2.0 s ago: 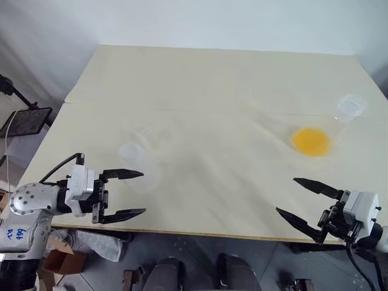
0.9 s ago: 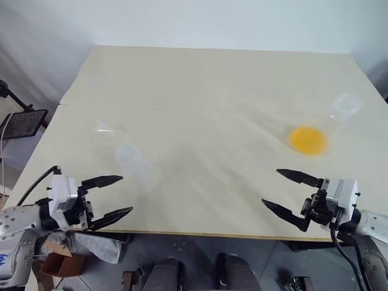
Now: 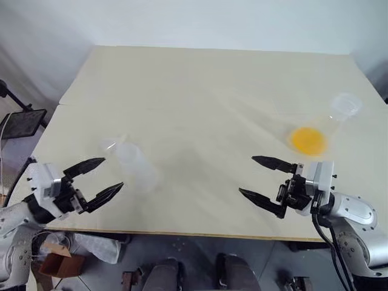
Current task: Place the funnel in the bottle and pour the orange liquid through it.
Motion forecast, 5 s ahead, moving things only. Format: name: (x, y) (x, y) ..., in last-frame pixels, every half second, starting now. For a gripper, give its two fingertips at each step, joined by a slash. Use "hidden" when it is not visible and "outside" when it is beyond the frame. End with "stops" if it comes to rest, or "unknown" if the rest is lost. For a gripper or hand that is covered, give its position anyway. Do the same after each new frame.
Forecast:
frosted plastic conical flask: (139, 168) (139, 168) (149, 161) (198, 138) (235, 149) (235, 148) stops
left gripper: (105, 159)/(124, 183) (130, 139)/(146, 164) (145, 140)/(155, 155) (196, 116)/(204, 132) (230, 130)/(236, 147) (172, 142)/(184, 156) (115, 154)/(133, 165) (62, 171)/(87, 178) (97, 143)/(120, 150) (109, 129)/(130, 135) (113, 144)/(127, 150)
right gripper: (239, 189)/(252, 158) (240, 190)/(254, 161) (246, 190)/(261, 162) (270, 197)/(294, 173) (284, 208)/(319, 190) (267, 197)/(295, 175) (249, 186)/(272, 160) (233, 179)/(249, 150) (234, 181)/(249, 152) (238, 180)/(256, 154) (237, 180)/(256, 154)

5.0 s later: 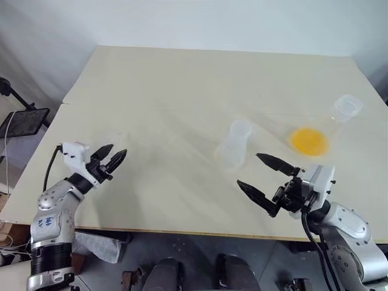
clear plastic funnel: (113, 139) (113, 139) (113, 139) (116, 139) (142, 129) (216, 96) (237, 111) (243, 116) (245, 121) stops
left gripper: (113, 144)/(127, 150) (96, 156)/(119, 162) (111, 143)/(132, 149) (123, 139)/(125, 141) (147, 131)/(149, 133) (215, 101)/(216, 104) (232, 114)/(233, 117) (238, 115)/(237, 122) (243, 105)/(237, 132) (213, 109)/(214, 137) (193, 124)/(198, 150)
right gripper: (237, 180)/(256, 154) (234, 180)/(252, 153) (233, 178)/(252, 153) (235, 180)/(253, 155) (243, 187)/(264, 161) (274, 198)/(302, 176) (280, 193)/(314, 176) (282, 188)/(317, 171) (289, 179)/(328, 165) (316, 163)/(358, 156) (323, 144)/(362, 141)

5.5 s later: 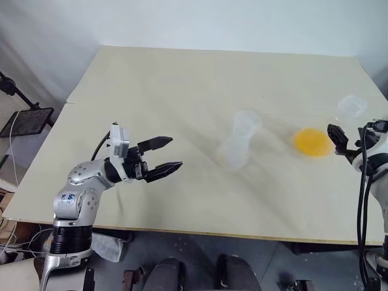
clear plastic carafe: (327, 127) (327, 127) (329, 127) (290, 115) (287, 103) (296, 95) (297, 89) (298, 84) (303, 77) (302, 76) (300, 77)
right gripper: (329, 125)/(366, 127) (328, 110)/(360, 113) (331, 105)/(354, 109) (278, 107)/(300, 94) (264, 113)/(280, 87) (263, 114)/(273, 84) (262, 112)/(269, 84) (263, 112)/(267, 84) (264, 107)/(267, 80) (263, 107)/(266, 80) (262, 108)/(264, 81)

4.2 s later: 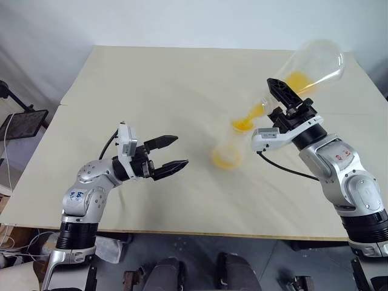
clear plastic carafe: (304, 76) (301, 76) (298, 77) (298, 76) (297, 74) (298, 72) (299, 72) (303, 80) (325, 111) (343, 130) (349, 131)
right gripper: (264, 106)/(267, 79) (263, 107)/(265, 80) (261, 108)/(263, 82) (261, 109)/(262, 82) (261, 108)/(261, 81) (262, 107)/(262, 80) (263, 107)/(264, 80) (271, 108)/(274, 84) (312, 109)/(327, 101) (334, 109)/(361, 112) (343, 108)/(375, 112)

